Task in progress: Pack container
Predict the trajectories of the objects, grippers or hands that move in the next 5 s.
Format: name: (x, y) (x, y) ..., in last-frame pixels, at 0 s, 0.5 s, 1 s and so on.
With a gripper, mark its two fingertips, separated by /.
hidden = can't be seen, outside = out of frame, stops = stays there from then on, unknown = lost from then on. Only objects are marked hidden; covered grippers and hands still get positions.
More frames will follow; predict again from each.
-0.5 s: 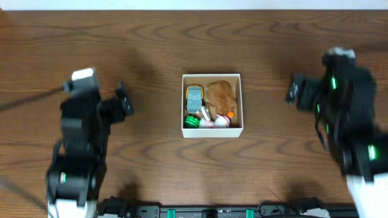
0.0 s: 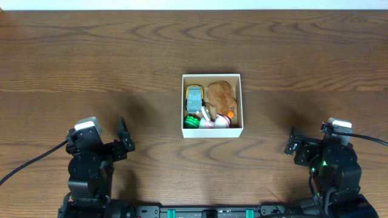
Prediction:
robot's left gripper: (88, 128)/(122, 119) (93, 149)/(126, 141) (94, 155)/(126, 147) (94, 155)/(126, 147) (94, 155)/(126, 147) (94, 155)/(126, 147) (93, 158)/(125, 150) (94, 136)/(124, 127) (95, 127)/(125, 119) stops
robot's right gripper: (293, 126)/(328, 134) (291, 134)/(325, 141) (293, 138)/(327, 144) (286, 119)/(322, 117) (282, 122)/(317, 120) stops

